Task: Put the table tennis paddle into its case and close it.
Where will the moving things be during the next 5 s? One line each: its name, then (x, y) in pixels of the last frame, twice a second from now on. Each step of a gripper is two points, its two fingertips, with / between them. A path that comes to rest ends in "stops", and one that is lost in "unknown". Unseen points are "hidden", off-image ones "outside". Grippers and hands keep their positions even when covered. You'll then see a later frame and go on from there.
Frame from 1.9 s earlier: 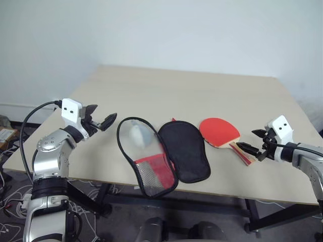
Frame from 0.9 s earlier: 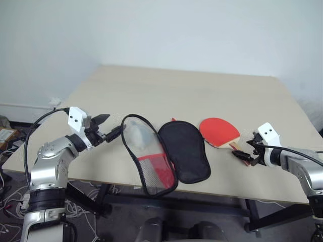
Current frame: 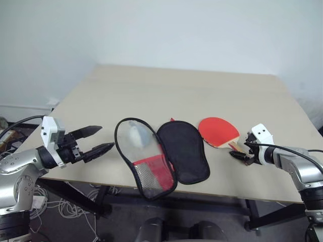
red table tennis paddle: (223, 136) (222, 136) (213, 129) (187, 127) (183, 131) (180, 135) (178, 137) (177, 139) stops
red and black paddle case: (161, 156) (161, 156) (157, 157) (155, 158) (157, 156) (158, 154) (159, 153) (159, 153) (159, 153) (159, 153) (176, 145)
blue and white plush zipper charm: (139, 135) (139, 135) (135, 136) (132, 137) (134, 136) (135, 135) stops
left gripper: (102, 127)/(115, 144) (111, 128)/(121, 147) (112, 127)/(123, 146) (115, 127)/(126, 146) (115, 129)/(126, 147) (115, 130)/(126, 148) (115, 130)/(126, 148) (114, 130)/(125, 148) (107, 145)/(115, 157) (121, 157)/(124, 161) (168, 149)/(170, 151)
right gripper: (244, 144)/(229, 152) (240, 147)/(229, 154) (230, 142)/(221, 147) (207, 141)/(199, 146) (202, 144)/(194, 149) (197, 147)/(188, 152) (194, 146)/(181, 154) (199, 142)/(184, 149) (219, 127)/(205, 136) (222, 122)/(209, 132) (225, 121)/(211, 130)

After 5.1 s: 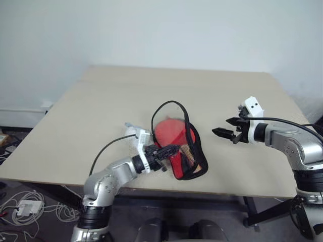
red table tennis paddle: (177, 140) (178, 139) (178, 139) (178, 139) (178, 139) (182, 139) (184, 139) (186, 140) (186, 140) (185, 144) (183, 154)
red and black paddle case: (180, 143) (181, 144) (182, 144) (182, 144) (182, 145) (185, 145) (187, 144) (189, 145) (189, 145) (189, 152) (187, 166)
blue and white plush zipper charm: (136, 135) (138, 135) (138, 135) (138, 135) (138, 135) (142, 134) (143, 134) (145, 135) (145, 135) (143, 137) (143, 139)
left gripper: (178, 146)/(180, 148) (179, 147)/(181, 148) (174, 137)/(176, 138) (170, 141)/(172, 142) (175, 153)/(177, 154) (177, 164)/(184, 153) (181, 162)/(190, 149) (184, 163)/(194, 150) (186, 159)/(189, 158) (183, 167)/(186, 165) (178, 181)/(180, 179)
right gripper: (226, 120)/(212, 130) (230, 114)/(219, 130) (229, 115)/(219, 132) (227, 118)/(217, 134) (224, 119)/(214, 135) (220, 120)/(210, 136) (219, 120)/(208, 136) (218, 122)/(207, 137) (218, 121)/(207, 137) (216, 121)/(206, 137) (214, 121)/(204, 137)

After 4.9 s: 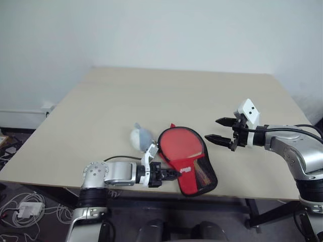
red table tennis paddle: (183, 150) (183, 172) (184, 169) stops
red and black paddle case: (188, 160) (184, 187) (186, 181) stops
blue and white plush zipper charm: (141, 139) (150, 141) (150, 139) stops
left gripper: (180, 175)/(182, 174) (170, 203)/(172, 202) (176, 196)/(178, 194) (159, 180)/(163, 179) (148, 156)/(156, 161) (136, 132)/(149, 142) (142, 130)/(154, 139) (144, 130)/(158, 139) (146, 129)/(158, 138) (146, 131)/(158, 139) (149, 134)/(158, 139)
right gripper: (215, 121)/(204, 137) (212, 123)/(201, 138) (212, 123)/(201, 138) (211, 123)/(200, 138) (199, 130)/(189, 145) (187, 137)/(178, 152) (178, 146)/(175, 150) (172, 153)/(171, 155) (170, 154)/(169, 156) stops

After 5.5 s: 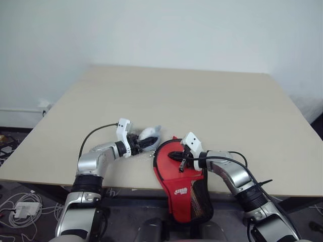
blue and white plush zipper charm: (150, 139) (150, 137) (153, 131) (164, 124) (182, 120) (193, 123) (193, 128) (191, 129) stops
left gripper: (151, 136)/(158, 138) (151, 135)/(156, 136) (155, 129)/(159, 130) (165, 122)/(168, 123) (183, 119)/(186, 120) (194, 124)/(197, 126) (190, 121)/(192, 134) (181, 116)/(188, 132) (168, 130)/(173, 144) (172, 143)/(175, 148) (178, 151)/(179, 153)
right gripper: (169, 154)/(168, 155) (169, 154)/(168, 155) (169, 154)/(168, 155) (169, 154)/(168, 155) (169, 153)/(168, 155) (169, 153)/(168, 155) (169, 153)/(168, 155) (168, 154)/(167, 155) (176, 157)/(175, 159) (195, 138)/(194, 139) (195, 126)/(193, 128)

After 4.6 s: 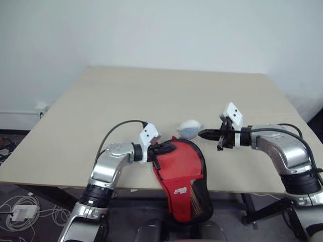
blue and white plush zipper charm: (190, 130) (190, 130) (190, 130) (189, 130) (188, 128) (191, 129) (201, 134) (214, 144) (225, 158) (218, 181) (211, 203)
left gripper: (174, 146)/(176, 148) (179, 152)/(180, 154) (179, 152)/(181, 154) (178, 153)/(179, 155) (176, 155)/(178, 157) (176, 156)/(178, 158) (177, 157)/(179, 159) (178, 158)/(179, 160) stops
right gripper: (199, 133)/(198, 134) (194, 124)/(192, 126) (195, 116)/(184, 128) (193, 121)/(184, 131) (191, 123)/(186, 127) (194, 125)/(191, 127) (205, 130)/(202, 133) (218, 140)/(215, 144) (230, 152)/(227, 158) (235, 179)/(234, 186) (240, 205)/(241, 213)

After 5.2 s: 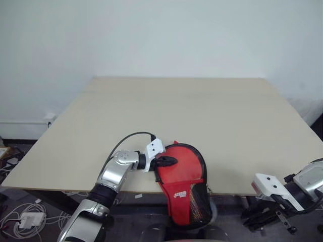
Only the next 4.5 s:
blue and white plush zipper charm: (208, 212) (215, 207) (212, 208) (211, 208) (214, 207) (220, 208) (222, 217) (221, 226) hidden (203, 228)
left gripper: (177, 160)/(178, 161) (177, 160)/(178, 161) (177, 159)/(179, 161) (177, 159)/(179, 161) (177, 159)/(178, 161) (177, 159)/(178, 161) (176, 158)/(178, 160) (176, 157)/(177, 158) (173, 153)/(175, 156) (169, 147)/(173, 156)
right gripper: (242, 216)/(244, 224) (227, 181)/(228, 196) (215, 170)/(214, 190) (210, 173)/(208, 192) (208, 183)/(207, 191) (209, 191)/(209, 194) (215, 201)/(215, 204) (219, 203)/(222, 214) (218, 174)/(222, 196) (219, 141)/(217, 161)

